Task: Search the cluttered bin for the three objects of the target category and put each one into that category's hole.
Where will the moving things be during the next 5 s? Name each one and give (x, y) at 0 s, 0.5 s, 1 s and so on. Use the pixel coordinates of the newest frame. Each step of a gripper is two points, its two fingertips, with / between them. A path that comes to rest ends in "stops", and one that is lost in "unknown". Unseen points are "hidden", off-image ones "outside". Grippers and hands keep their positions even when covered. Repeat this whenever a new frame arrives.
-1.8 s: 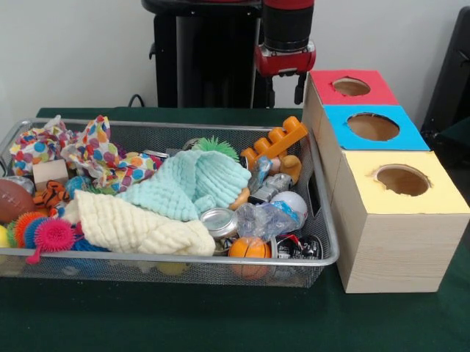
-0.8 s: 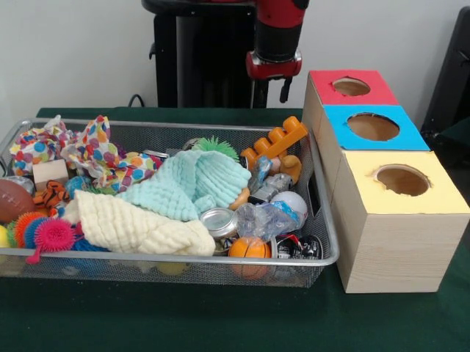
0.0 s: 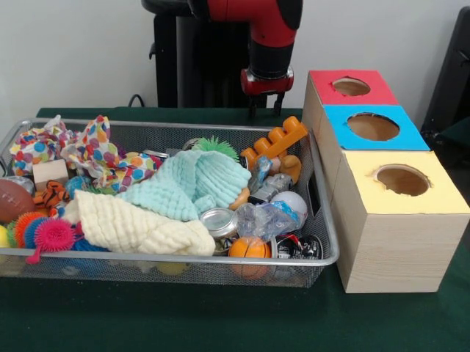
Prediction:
gripper: (271, 114)/(254, 116) (269, 113)/(252, 116) (268, 112)/(251, 116) (268, 112)/(251, 116) (268, 112)/(251, 116) (266, 109)/(248, 112) (264, 102)/(246, 105) (272, 80)/(253, 82) (279, 54)/(260, 56) (281, 58)/(263, 61) (280, 74)/(262, 77)

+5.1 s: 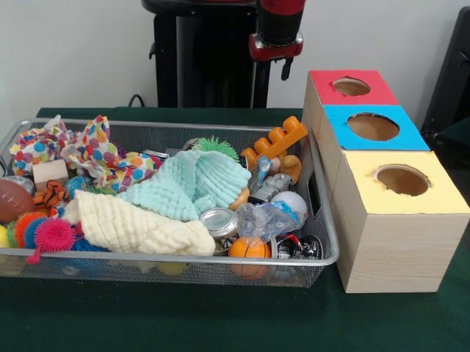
gripper: (280, 77)/(262, 80) (279, 89)/(261, 92) (282, 106)/(263, 109) (281, 109)/(262, 112) (279, 121)/(260, 124) (280, 134)/(260, 137) (281, 134)/(261, 137) (280, 135)/(260, 138) (282, 138)/(262, 141) (285, 139)/(266, 142) (281, 112)/(263, 115)

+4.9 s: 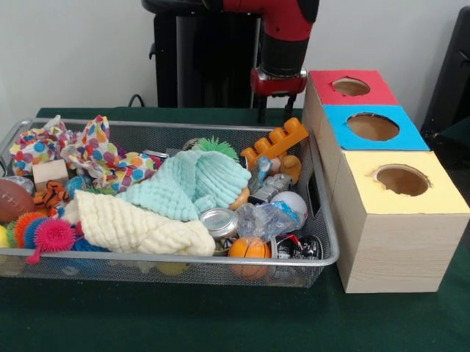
gripper: (281, 121)/(263, 123) (281, 71)/(264, 73) (281, 31)/(263, 32) (284, 1)/(265, 2) outside/(273, 0) (299, 2)/(279, 3) (305, 13)/(285, 15) (314, 24)/(293, 26) (320, 33)/(299, 35) (324, 39)/(302, 41) (326, 47)/(304, 49)

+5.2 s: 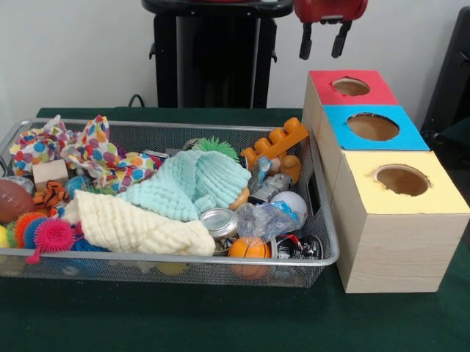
gripper: (329, 58)/(306, 60) (333, 72)/(309, 75) (331, 86)/(306, 89) (294, 99)/(266, 100) (241, 105)/(212, 105) (203, 120)/(175, 120) (201, 132)/(175, 133) (210, 138)/(186, 140) (216, 155)/(193, 158) (215, 165)/(192, 168) (216, 166)/(194, 168)

